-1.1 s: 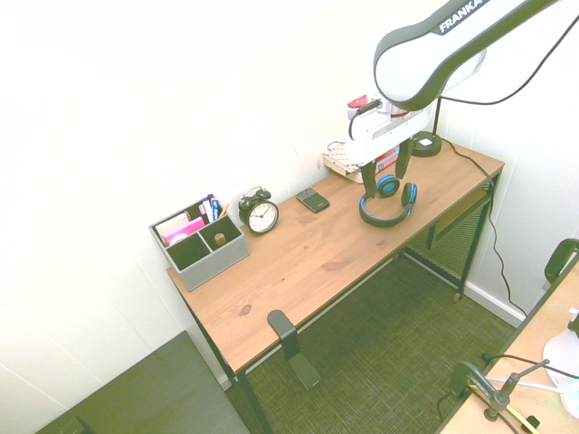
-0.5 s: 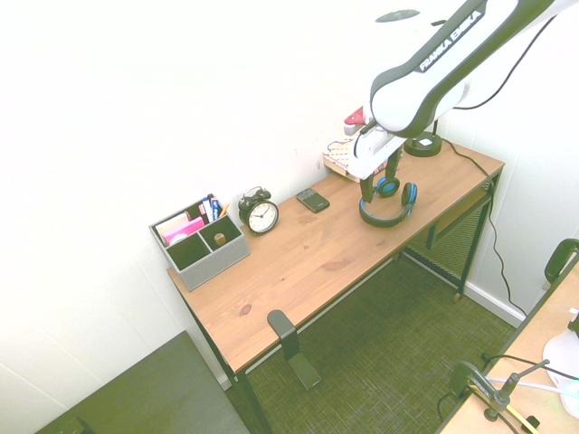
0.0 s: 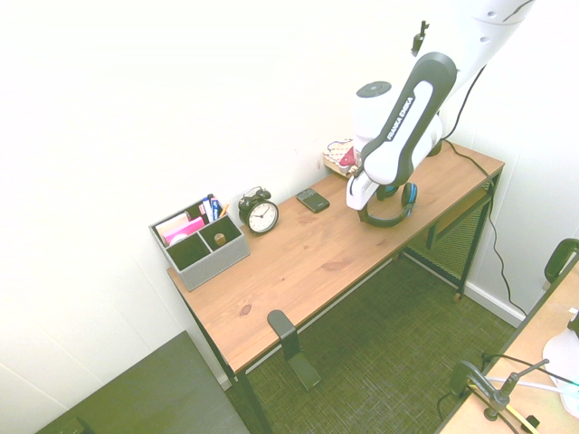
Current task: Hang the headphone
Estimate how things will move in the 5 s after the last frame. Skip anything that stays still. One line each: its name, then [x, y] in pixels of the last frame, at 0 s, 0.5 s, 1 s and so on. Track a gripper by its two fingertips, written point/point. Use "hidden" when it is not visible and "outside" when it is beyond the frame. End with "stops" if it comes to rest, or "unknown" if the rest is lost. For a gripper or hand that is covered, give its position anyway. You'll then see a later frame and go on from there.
black and blue headphones: [389, 202] [389, 202] [389, 202] [390, 201] [391, 193] [386, 202] [377, 258] [367, 336] [353, 367] [334, 376] [329, 376]
robot gripper: [364, 222]/[381, 200] [355, 230]/[373, 210] [357, 228]/[372, 213] [362, 224]/[369, 218] [365, 214]/[370, 211] [354, 225]/[360, 224] [337, 281]/[343, 280] [323, 351]/[329, 349] [312, 376]/[318, 374] [294, 383]/[301, 381] [289, 380]/[303, 376]

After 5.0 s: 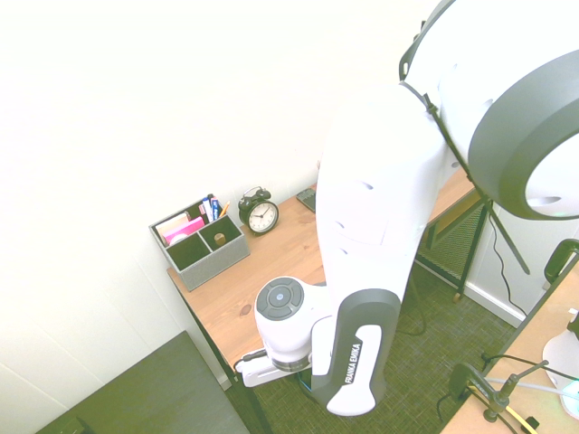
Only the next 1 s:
black and blue headphones: [329, 376] [321, 390] [315, 397]
robot gripper: [289, 380]/[303, 376] [275, 359]/[312, 348] [276, 340]/[311, 326]

